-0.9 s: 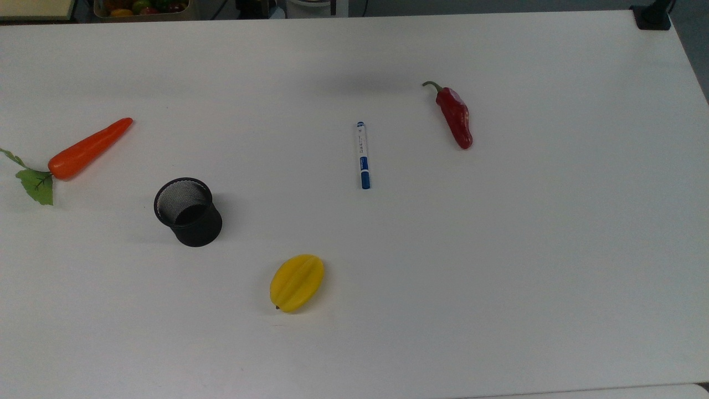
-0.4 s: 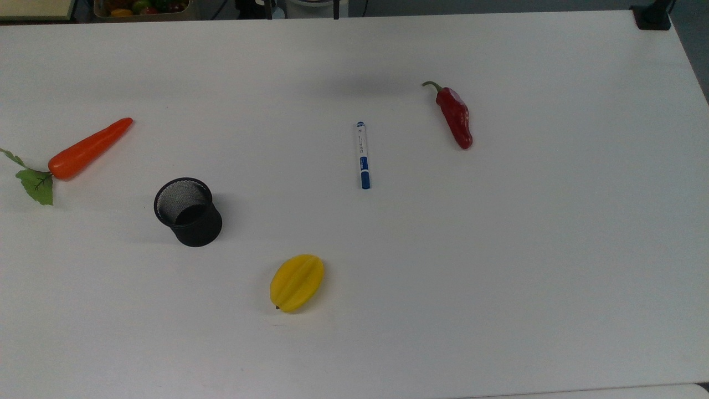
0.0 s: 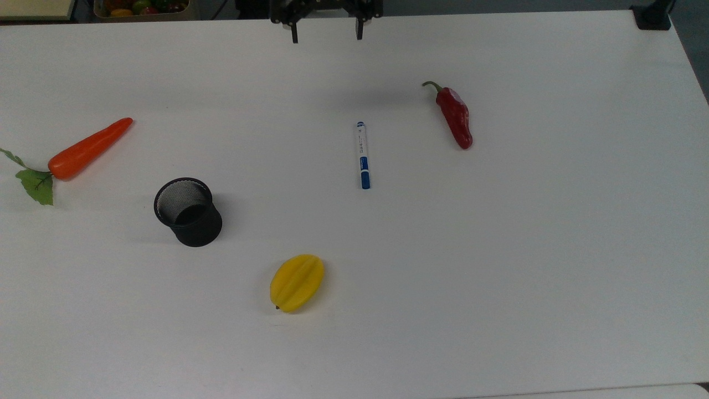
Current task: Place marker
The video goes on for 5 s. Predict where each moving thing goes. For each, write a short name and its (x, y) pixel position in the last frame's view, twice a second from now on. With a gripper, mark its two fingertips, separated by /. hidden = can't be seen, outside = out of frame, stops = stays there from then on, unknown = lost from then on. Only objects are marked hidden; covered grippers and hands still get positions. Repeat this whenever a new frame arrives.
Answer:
blue and white marker: (363, 155) (363, 155) (363, 155) (363, 155) (364, 155) (365, 154) (363, 137) (354, 99) (299, 94) (203, 109) (171, 159)
gripper: (298, 40)/(356, 36) (341, 91)/(393, 88) (353, 136)/(401, 133) (354, 156)/(396, 154) (358, 177)/(377, 176) (363, 178)/(371, 178) (361, 161)/(370, 161) (348, 121)/(359, 122) (288, 115)/(299, 116) (183, 125)/(194, 127) (145, 172)/(156, 175)

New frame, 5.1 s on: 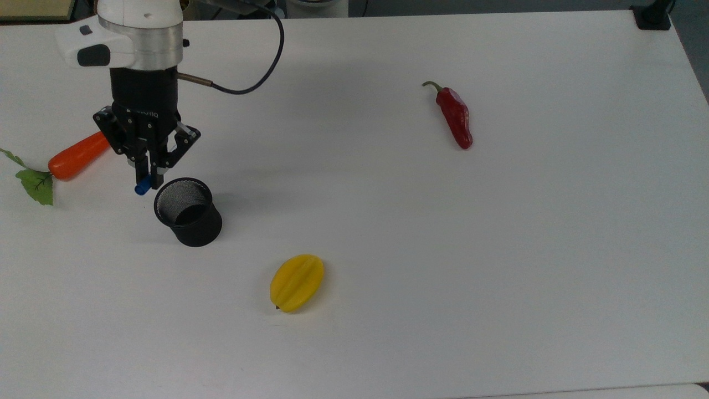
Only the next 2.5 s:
blue and white marker: (166, 168) (170, 207) (175, 215) (183, 216) stops
gripper: (144, 182)/(155, 184) (145, 224)/(156, 228) (150, 231)/(161, 235) (132, 220)/(184, 234) (184, 215)/(242, 227) (264, 144)/(322, 152)

